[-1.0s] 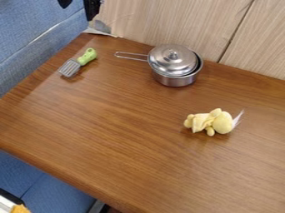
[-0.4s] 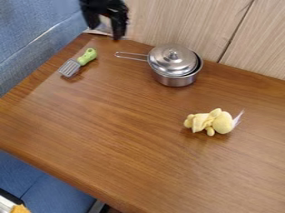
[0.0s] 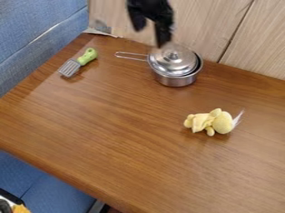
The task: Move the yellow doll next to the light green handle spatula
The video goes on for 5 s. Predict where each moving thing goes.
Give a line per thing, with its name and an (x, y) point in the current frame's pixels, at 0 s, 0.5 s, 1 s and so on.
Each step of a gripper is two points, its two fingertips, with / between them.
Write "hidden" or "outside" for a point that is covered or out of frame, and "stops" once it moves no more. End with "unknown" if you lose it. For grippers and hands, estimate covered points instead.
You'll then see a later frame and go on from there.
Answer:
yellow plush doll: (210, 122) (210, 122) (209, 120) (209, 119) (189, 96) (165, 67) (121, 56) (93, 68) (86, 74) (90, 77) (92, 77)
black robot gripper: (138, 30)/(161, 46) (189, 61)/(208, 83) (197, 84)/(211, 106) (205, 107)/(213, 129) (188, 89)/(196, 109) (165, 60)/(174, 79) (119, 51)/(131, 67) (87, 63)/(100, 76) (77, 69)/(94, 82) (77, 63)/(100, 78) (77, 46)/(102, 60)

